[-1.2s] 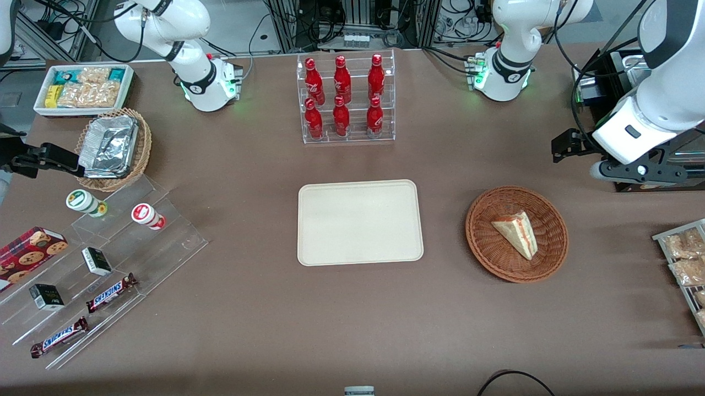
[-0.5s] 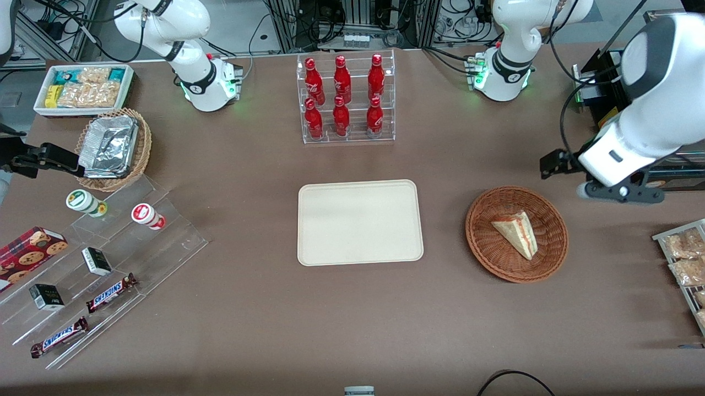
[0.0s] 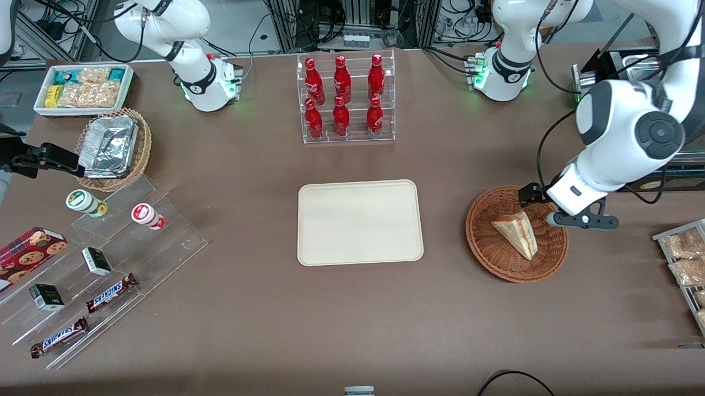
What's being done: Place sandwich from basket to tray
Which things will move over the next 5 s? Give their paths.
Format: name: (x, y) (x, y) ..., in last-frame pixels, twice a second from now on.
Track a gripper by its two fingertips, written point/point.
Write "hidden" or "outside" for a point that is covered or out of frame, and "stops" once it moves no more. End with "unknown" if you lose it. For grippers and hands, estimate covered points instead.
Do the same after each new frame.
triangular sandwich: (517, 234) (517, 234) (517, 234) (517, 234) (517, 234) (517, 234) (511, 227) (480, 223) (425, 228) (383, 226) (359, 228)
gripper: (523, 205)/(559, 208) (516, 216)/(548, 214) (517, 226)/(540, 209) (515, 230)/(534, 210) (507, 233)/(526, 213) (510, 228)/(518, 220) (513, 219)/(517, 217) (474, 207)/(478, 205) (415, 210)/(420, 208) (373, 207)/(378, 206) (352, 211)/(357, 209)

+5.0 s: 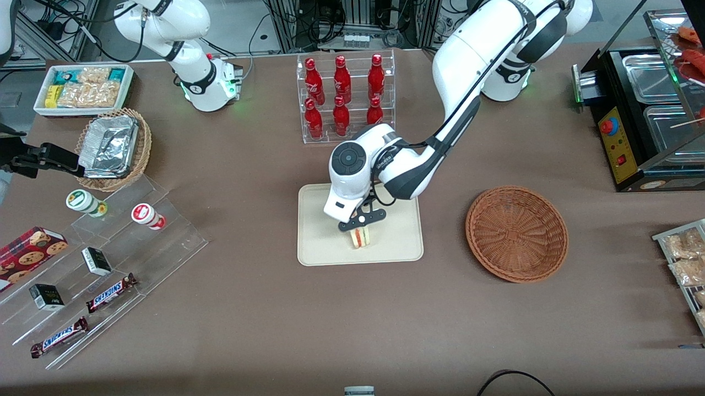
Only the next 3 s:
gripper: (352, 211)/(357, 210) (350, 216)/(358, 213) (345, 224)/(373, 212) (375, 220)/(408, 209) (435, 221)/(471, 215) (485, 208)/(523, 207) (535, 182)/(575, 187)

